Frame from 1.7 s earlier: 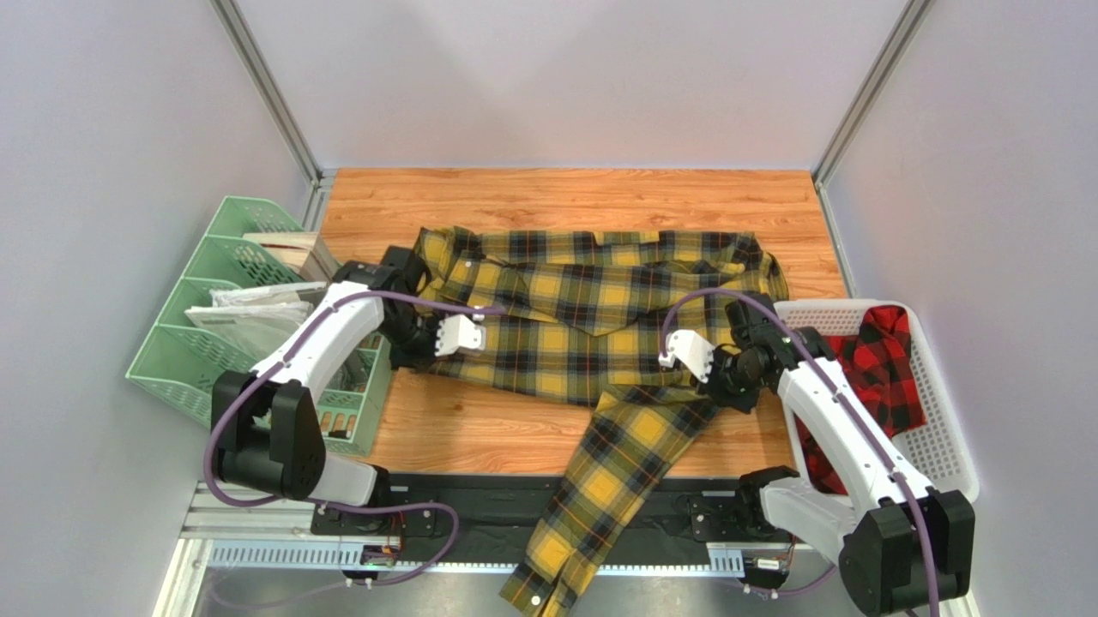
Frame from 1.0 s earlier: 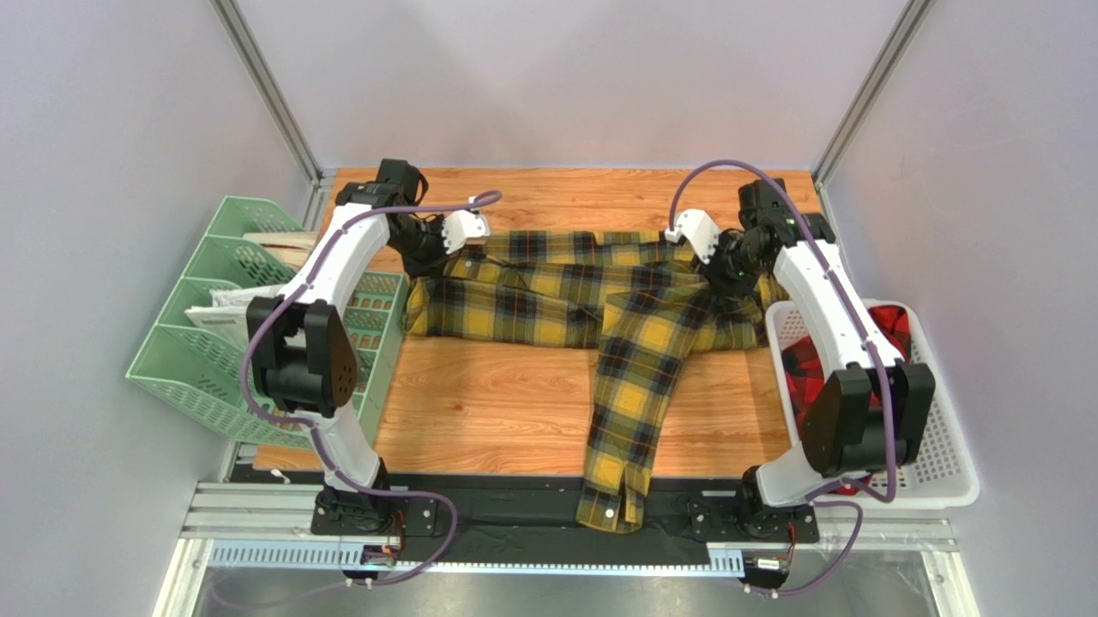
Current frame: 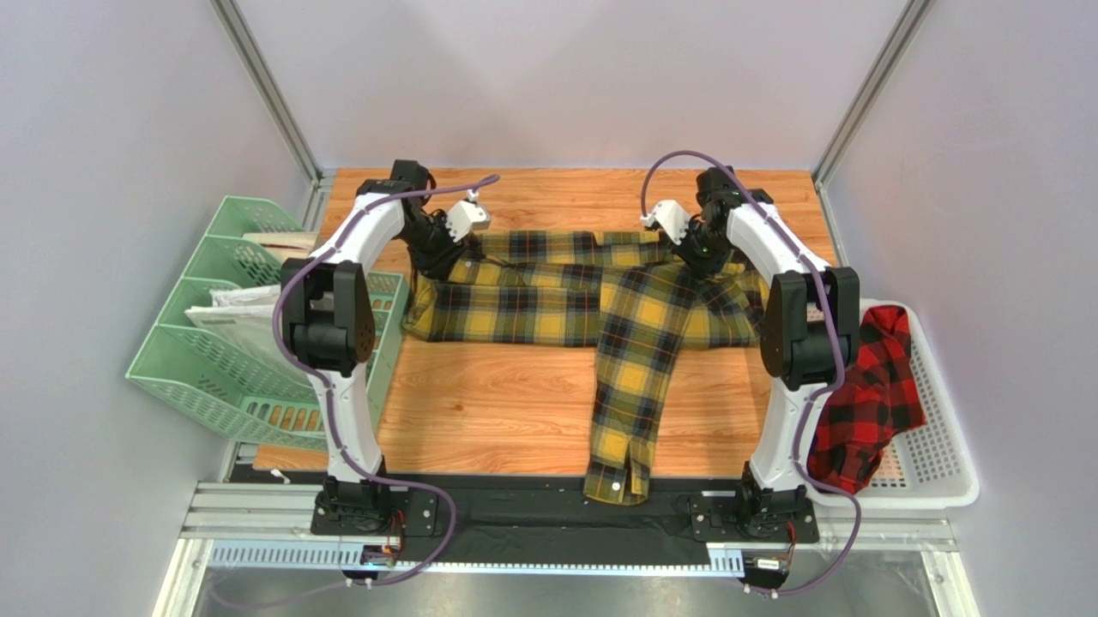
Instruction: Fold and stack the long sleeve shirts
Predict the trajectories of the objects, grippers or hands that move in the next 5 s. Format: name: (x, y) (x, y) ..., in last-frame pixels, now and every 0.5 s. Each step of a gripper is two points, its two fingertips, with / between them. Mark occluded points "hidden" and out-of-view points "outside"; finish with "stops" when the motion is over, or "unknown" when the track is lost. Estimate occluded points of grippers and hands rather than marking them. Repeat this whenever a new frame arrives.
robot's left gripper: (440, 267)/(446, 280) (437, 293)/(437, 293) (428, 291)/(428, 291) (467, 279)/(475, 308) (601, 446)/(581, 488) (626, 475)/(608, 508) (610, 430)/(610, 430) (607, 336)/(607, 336) (595, 330)/(595, 330) stops
robot's right gripper: (701, 276)/(701, 276) (700, 272)/(700, 272) (693, 273)/(693, 272) (685, 283)/(703, 262) (676, 302)/(704, 281) (689, 326)/(715, 308) (694, 347)/(713, 323) (661, 361)/(676, 328) (631, 346)/(649, 311) (615, 343)/(623, 304) (604, 334)/(605, 329)

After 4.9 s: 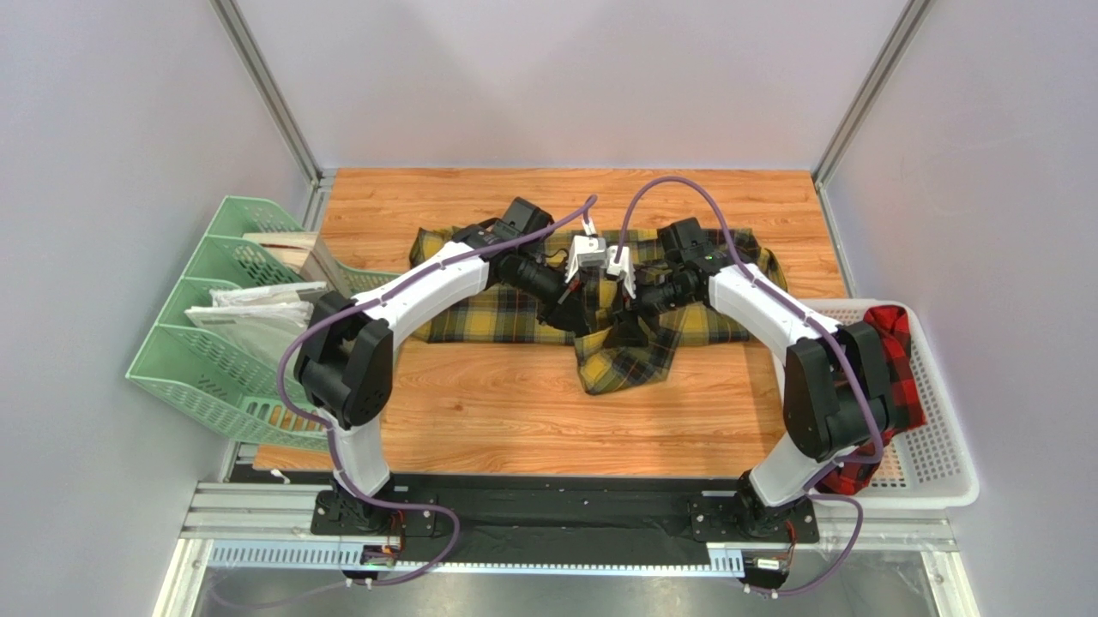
yellow plaid shirt: (597, 293) (602, 278) (604, 265) (598, 277) (594, 284) (594, 286) (594, 286) (594, 286) (594, 286) (594, 286) (595, 298)
robot's left gripper: (591, 335)/(591, 335) (529, 250)/(544, 277) (459, 233)/(497, 267) (427, 255)/(473, 276) (404, 265)/(452, 277) (382, 282)/(431, 291) (377, 293)/(426, 303) (372, 297)/(421, 304) (425, 260)/(462, 272) (458, 278)/(477, 294) (484, 340)/(489, 352)
robot's right gripper: (605, 343)/(606, 324) (626, 236)/(626, 236) (640, 92)/(640, 92) (599, 125)/(599, 125) (549, 201)/(549, 201) (513, 245)/(513, 245) (494, 242)/(494, 242) (467, 264)/(483, 244) (593, 237)/(634, 216) (661, 304)/(686, 297) (679, 271)/(699, 261)

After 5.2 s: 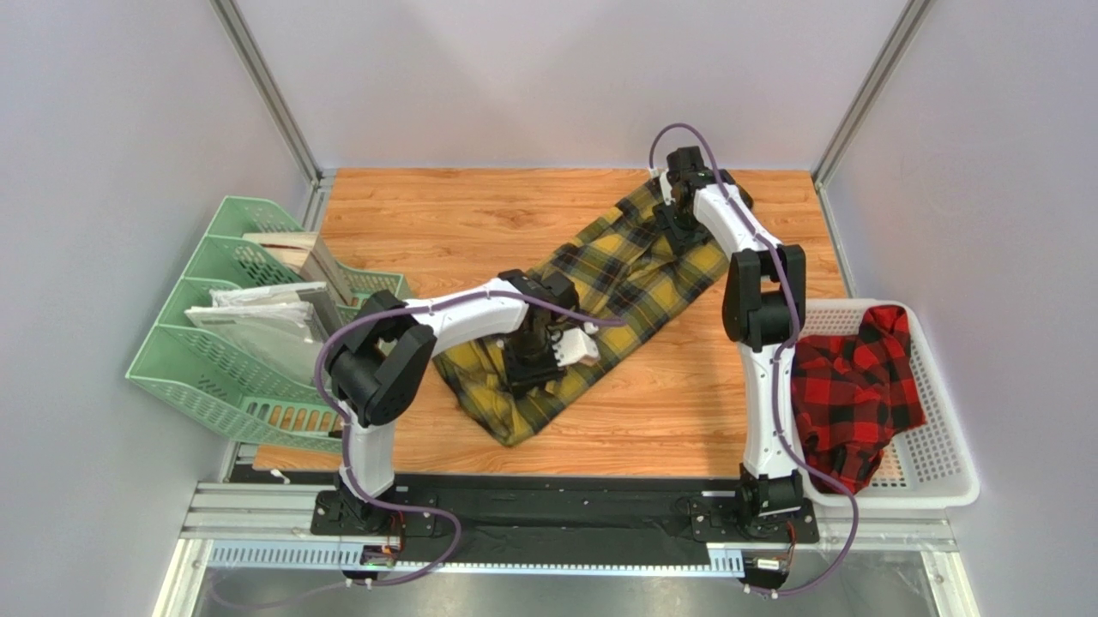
yellow plaid shirt: (595, 305) (592, 308) (595, 325) (600, 341) (578, 338) (561, 339) (571, 338) stops
robot's left gripper: (514, 382)/(517, 395) (508, 340)/(511, 352) (530, 431)/(530, 435) (546, 406)/(550, 416) (516, 374)/(523, 384) (534, 410)/(536, 413) (546, 373)/(556, 389) (519, 333)/(521, 392) (506, 434)/(485, 482) (523, 442)/(498, 485) (517, 467)/(513, 473)
robot's right gripper: (682, 253)/(704, 243) (692, 230)/(717, 222) (712, 254)/(720, 253) (662, 278)/(668, 276) (611, 260)/(616, 255) (615, 237)/(619, 232) (615, 232)/(635, 213) (629, 254)/(658, 197) (660, 478)/(641, 427) (656, 502)/(634, 469) (652, 499)/(644, 486)

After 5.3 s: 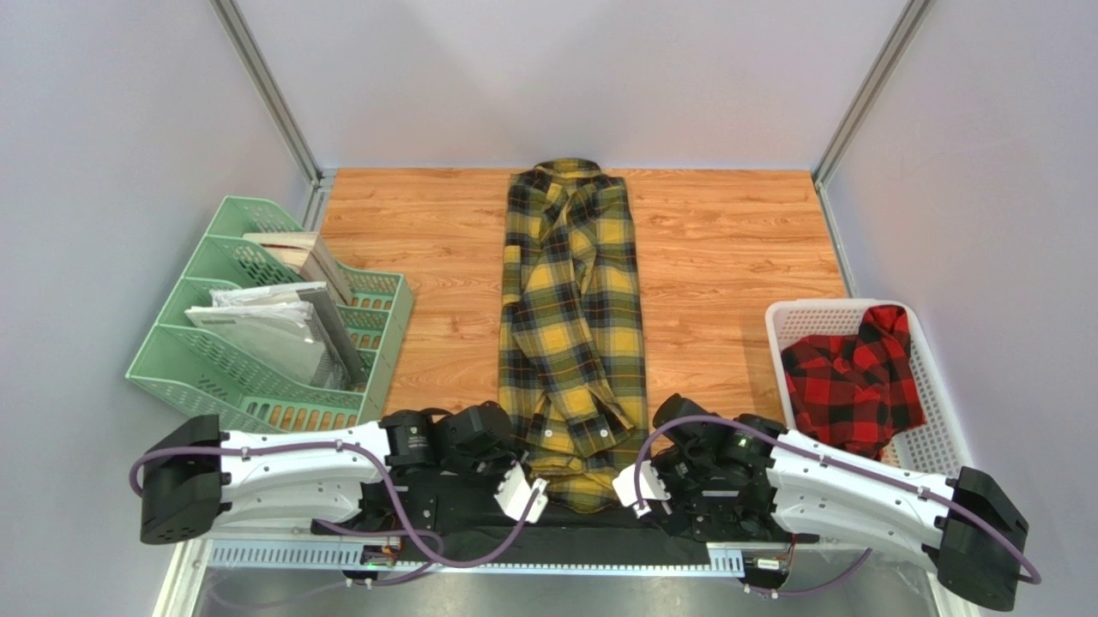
yellow plaid shirt: (571, 339) (570, 340) (570, 341) (574, 342) (575, 340) (577, 305) (581, 284) (585, 270) (580, 288) (575, 311) (575, 316)
robot's left gripper: (521, 463)/(521, 463) (522, 462)/(522, 462) (519, 463)/(519, 463) (518, 464)/(518, 464) (516, 467)/(516, 467) (524, 381)/(524, 381) (538, 302)/(538, 302) (541, 281)/(541, 281) (537, 286)/(539, 290) (523, 333)/(523, 334) (527, 313)/(534, 324)
robot's right gripper: (650, 495)/(650, 495) (633, 451)/(633, 451) (648, 484)/(627, 435) (639, 477)/(631, 463) (627, 448)/(627, 448) (627, 378)/(627, 378) (624, 313)/(624, 313) (639, 296)/(639, 296) (632, 304)/(634, 301) (627, 366)/(629, 365) (644, 342)/(656, 338)

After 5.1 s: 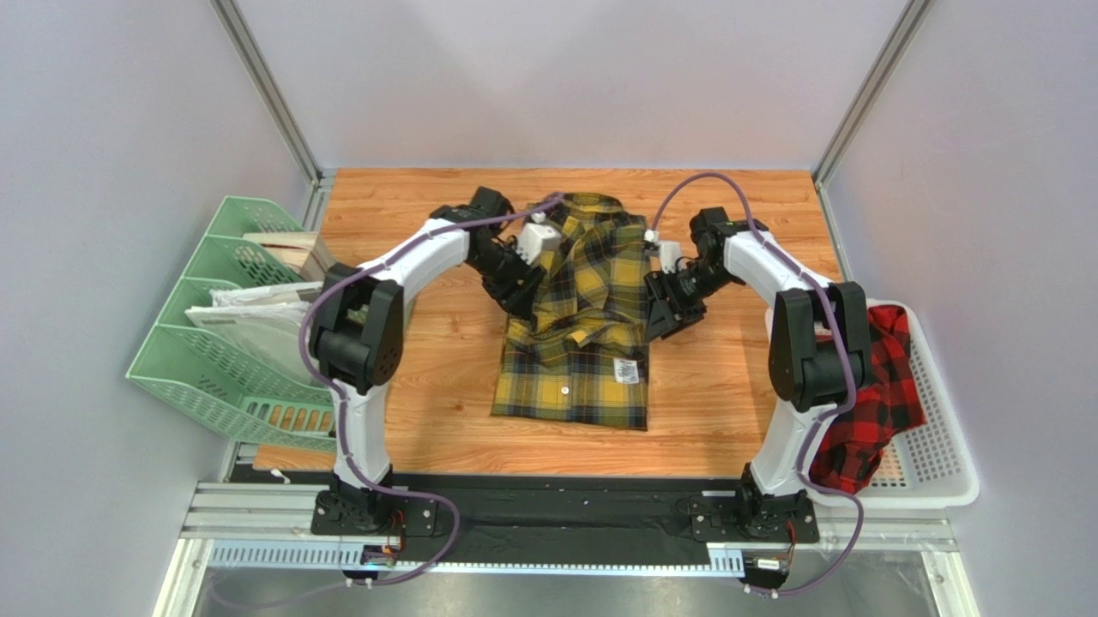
yellow plaid shirt: (575, 315) (575, 315) (575, 314) (575, 314) (575, 314) (575, 314) (582, 310) (586, 309) (587, 310) (586, 319) (580, 372)
robot's left gripper: (516, 301)/(529, 317) (496, 305)/(512, 320) (509, 329)/(520, 335) (530, 336)/(543, 339) (554, 408)/(562, 421) (549, 419)/(562, 411) (520, 404)/(536, 403) (538, 393)/(537, 423) (557, 404)/(550, 426) (559, 407)/(559, 407) (539, 445)/(539, 445)
robot's right gripper: (648, 339)/(660, 337) (595, 353)/(599, 349) (594, 336)/(601, 335) (591, 312)/(608, 309) (574, 406)/(593, 406) (580, 404)/(597, 418) (600, 394)/(617, 411) (577, 317)/(579, 316) (573, 339)/(575, 338) (572, 348)/(574, 347) (571, 330)/(574, 328)

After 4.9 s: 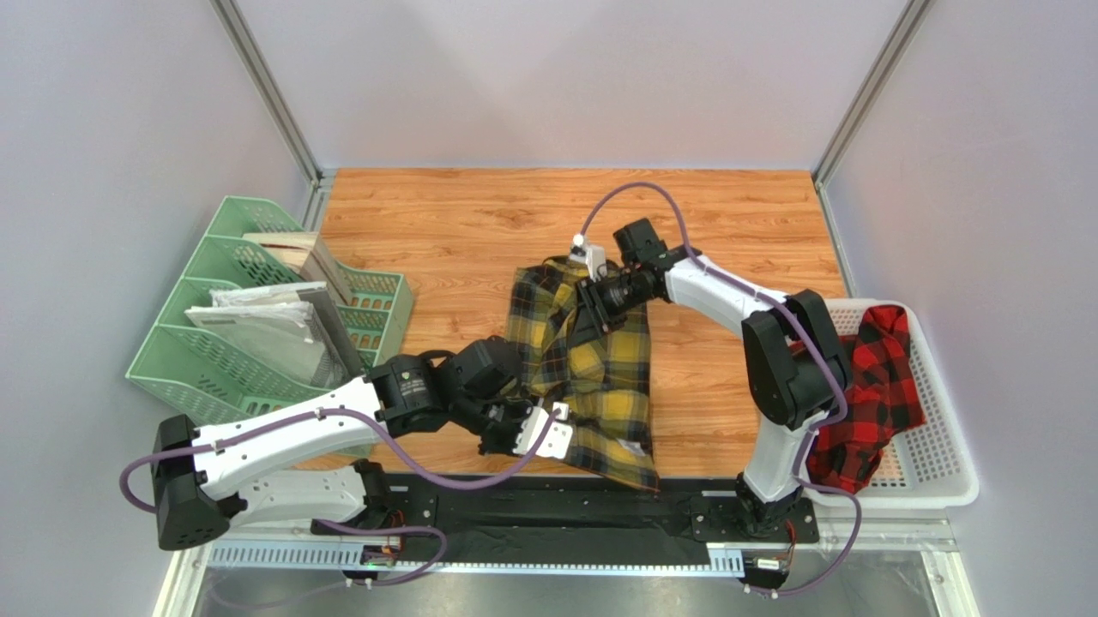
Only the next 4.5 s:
yellow plaid shirt: (580, 374) (580, 361) (577, 352) (569, 377) (566, 392) (566, 392) (566, 392) (568, 381) (564, 387) (564, 413)
robot's left gripper: (540, 449)/(540, 449) (560, 356)/(560, 356) (549, 347)/(550, 350) (535, 377)/(537, 386) (537, 362)/(539, 381) (544, 380)/(543, 399) (543, 392)/(543, 392) (555, 330)/(555, 330) (548, 347)/(548, 347) (544, 377)/(544, 377)
robot's right gripper: (569, 344)/(573, 343) (584, 292)/(588, 291) (591, 305)/(596, 305) (592, 351)/(597, 351) (592, 342)/(597, 340) (571, 312)/(577, 311) (574, 329)/(579, 328) (576, 336)/(582, 335) stops

